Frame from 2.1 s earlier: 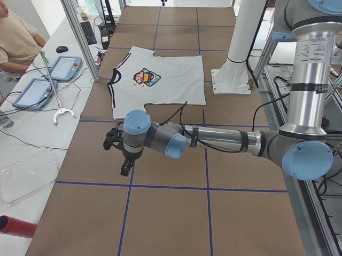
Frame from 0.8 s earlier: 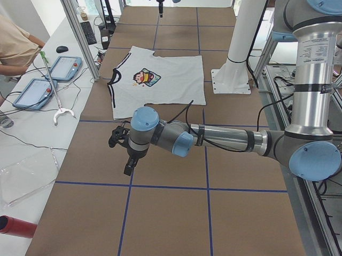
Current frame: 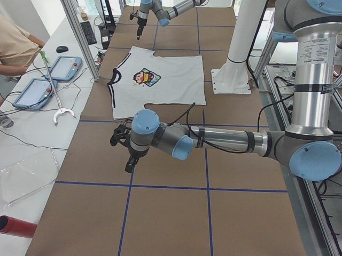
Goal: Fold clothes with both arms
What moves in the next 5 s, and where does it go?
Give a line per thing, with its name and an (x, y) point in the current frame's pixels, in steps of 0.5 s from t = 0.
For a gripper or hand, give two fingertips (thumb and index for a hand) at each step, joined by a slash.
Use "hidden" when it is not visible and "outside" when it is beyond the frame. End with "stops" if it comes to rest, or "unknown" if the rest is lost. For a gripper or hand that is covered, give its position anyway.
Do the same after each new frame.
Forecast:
robot's left gripper: (130, 169)/(139, 152) (130, 169)/(139, 152) (130, 167)/(139, 151) (129, 167)/(139, 150) (129, 167)/(139, 150) (130, 168)/(139, 151) (130, 169)/(139, 152) (130, 169)/(139, 152) (129, 168)/(139, 151) (129, 167)/(139, 150) (124, 156)/(131, 139)
robot's right gripper: (136, 42)/(138, 38) (129, 46)/(133, 43) (130, 48)/(134, 45) (132, 47)/(135, 45) (133, 48)/(135, 46) (133, 46)/(133, 46) (132, 45)/(132, 45) (130, 49)/(130, 49) (128, 58)/(128, 58) (127, 59)/(127, 58) (126, 59)/(129, 55)

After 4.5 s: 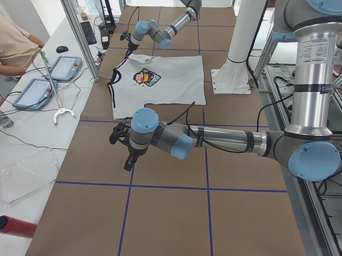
robot's left gripper: (129, 167)/(139, 150) (125, 157)/(131, 140) (122, 132)/(126, 118) (119, 122)/(121, 109) (116, 123)/(118, 111) (115, 120)/(116, 113) (115, 119)/(116, 114) (115, 118)/(116, 116) (116, 107)/(116, 107) (122, 91)/(122, 91) (118, 90)/(118, 90)
robot's right gripper: (127, 59)/(127, 58) (126, 59)/(129, 55) (137, 54)/(140, 50) (146, 47)/(149, 44) (151, 43)/(153, 41) (152, 44)/(154, 41) (152, 44)/(154, 41) (152, 45)/(154, 41) stops

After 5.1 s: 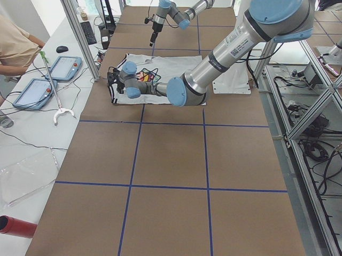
robot's left gripper: (118, 90)/(118, 90) (126, 83)/(126, 74) (149, 77)/(148, 64) (156, 78)/(155, 65) (156, 78)/(155, 65) (155, 79)/(154, 66) (155, 81)/(154, 68) (155, 83)/(154, 69) (157, 85)/(155, 71) (174, 85)/(172, 72) (199, 96)/(193, 85)
robot's right gripper: (151, 47)/(153, 43) (149, 47)/(152, 44) (163, 55)/(167, 52) (187, 58)/(192, 54) (196, 57)/(201, 54) (198, 58)/(204, 55) (199, 58)/(204, 55) (200, 58)/(203, 56) (201, 57)/(201, 57) (202, 55)/(202, 55) (204, 56)/(204, 56)

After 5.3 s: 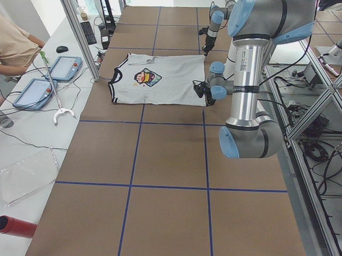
white printed T-shirt: (159, 81) (159, 81) (159, 81) (159, 81) (159, 81) (161, 79) (164, 78) (162, 79) (158, 79) (153, 79) (148, 79)
robot's left gripper: (207, 105)/(201, 96) (209, 107)/(203, 100) (208, 108)/(204, 101) (207, 106)/(205, 103) (206, 103)/(205, 103) (207, 94)/(207, 94) (216, 85)/(216, 85) (208, 80)/(207, 80) (178, 84)/(178, 83) (155, 91)/(155, 91) (137, 98)/(137, 98)
robot's right gripper: (205, 56)/(205, 56) (205, 56)/(205, 56) (204, 56)/(204, 56) (204, 56)/(204, 56) (204, 56)/(204, 56) (207, 57)/(207, 57) (210, 52)/(210, 52) (200, 48)/(200, 48) (182, 49)/(183, 49) (164, 47)/(164, 47) (148, 47)/(148, 47)

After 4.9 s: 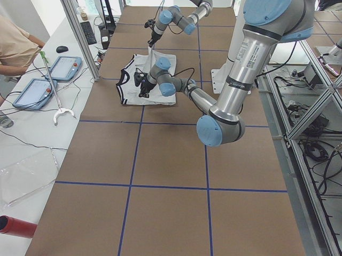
white printed T-shirt: (149, 79) (147, 80) (147, 80) (146, 80) (146, 80) (146, 80) (146, 80) (146, 80) (146, 80) (151, 77) (156, 74)
robot's left gripper: (139, 97)/(139, 97) (131, 100)/(131, 100) (130, 101)/(130, 101) (129, 98)/(129, 97) (130, 96)/(129, 94) (128, 96)/(128, 95) (129, 96)/(129, 94) (129, 96)/(129, 94) (129, 96)/(129, 94) (129, 96)/(128, 94) (130, 92)/(130, 90)
robot's right gripper: (150, 47)/(150, 47) (142, 51)/(142, 51) (140, 53)/(140, 53) (139, 53)/(141, 51) (148, 50)/(154, 46) (156, 54)/(163, 50) (163, 56)/(170, 53) (165, 56)/(173, 53) (167, 56)/(171, 55) (169, 56)/(170, 56) (178, 50)/(179, 50)

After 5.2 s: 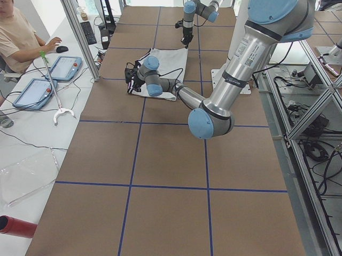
white printed T-shirt: (158, 73) (172, 70) (181, 68) (187, 67) (189, 67) (189, 67) (189, 67) (188, 67) (187, 67) (182, 70) (169, 79)
human hand on the right: (57, 43)/(62, 40) (60, 45)/(66, 45) (61, 46)/(67, 48) stops
human hand on the left: outside outside outside outside outside outside outside outside outside (32, 15)/(32, 7) (37, 30)/(37, 26)
robot's left gripper: (133, 89)/(133, 87) (146, 79)/(145, 77) (157, 75)/(156, 71) (173, 81)/(170, 74) (185, 87)/(180, 79) (196, 90)/(189, 84) (197, 92)/(191, 86) (194, 94)/(190, 90) (187, 92)/(187, 91) (166, 90)/(166, 90) (134, 93)/(134, 93)
robot's right gripper: (186, 49)/(187, 49) (205, 48)/(205, 48) (218, 46)/(218, 46) (215, 48)/(218, 43) (183, 49)/(190, 44) (168, 48)/(175, 43) (166, 49)/(172, 45) stops

